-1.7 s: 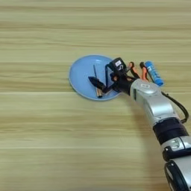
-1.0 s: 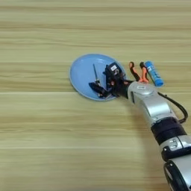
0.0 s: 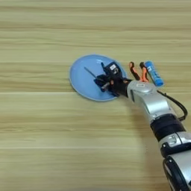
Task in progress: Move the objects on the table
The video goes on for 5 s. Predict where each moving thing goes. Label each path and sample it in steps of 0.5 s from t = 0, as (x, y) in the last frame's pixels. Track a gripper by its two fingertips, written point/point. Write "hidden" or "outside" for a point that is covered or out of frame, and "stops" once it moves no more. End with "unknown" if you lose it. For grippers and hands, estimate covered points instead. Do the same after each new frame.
yellow-handled screwdriver: (98, 79) (117, 68) (137, 56) (155, 50) (167, 51) (169, 54) (168, 59) (166, 65) (164, 69) (164, 71) (164, 74)
black robot gripper: (94, 80)/(97, 77) (113, 69)/(117, 66) (132, 57)/(136, 54) (150, 50)/(154, 47) (161, 51)/(166, 48) (164, 54)/(168, 52) (164, 59)/(168, 57) (162, 65)/(166, 63) (160, 68)/(164, 66) (159, 71)/(163, 69) (158, 73)/(163, 71)

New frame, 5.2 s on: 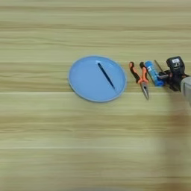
blue glue stick: (154, 74) (154, 74) (151, 73) (150, 73) stops
black robot gripper: (158, 73)/(163, 71) (158, 73)/(167, 70) (154, 72)/(171, 67) (144, 62)/(166, 55) (134, 51)/(161, 43) (122, 55)/(149, 45) (110, 62)/(135, 51) (98, 69)/(121, 57) (93, 75)/(114, 63) (91, 79)/(109, 69) (93, 78)/(107, 70)

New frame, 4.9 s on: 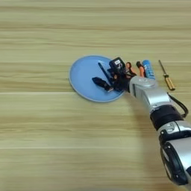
black tweezers: (107, 76) (107, 77) (106, 77) (106, 78) (109, 71) (129, 62) (154, 54) (170, 60) (178, 69) (183, 76) (182, 78)
round blue plate: (98, 78) (102, 82) (106, 86) stops
black robot gripper: (92, 78)/(107, 70) (96, 77)/(105, 71) (100, 75)/(103, 73) (100, 75)/(103, 73) (104, 68)/(107, 65) (124, 59)/(127, 57) (148, 51)/(151, 48) (164, 57)/(168, 55) (172, 65)/(176, 63) (178, 70)/(181, 69) (176, 71)/(183, 69)

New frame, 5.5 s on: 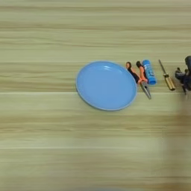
round blue plate: (107, 86) (107, 86) (107, 86) (107, 86) (107, 86) (107, 86) (107, 86) (107, 86) (107, 85) (108, 87) (108, 90)
black robot gripper: (175, 71)/(185, 69) (170, 64)/(188, 60) (163, 58)/(189, 51) (150, 52)/(177, 45) (134, 50)/(161, 42) (122, 53)/(149, 44) (116, 60)/(140, 50) (109, 66)/(129, 56) (104, 76)/(122, 64) (103, 80)/(120, 66) (103, 81)/(118, 66)

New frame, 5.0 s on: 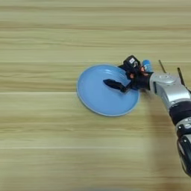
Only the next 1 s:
round blue plate: (108, 90) (110, 99) (112, 108)
black robot gripper: (103, 81)/(118, 66) (102, 91)/(117, 73) (100, 99)/(116, 78)

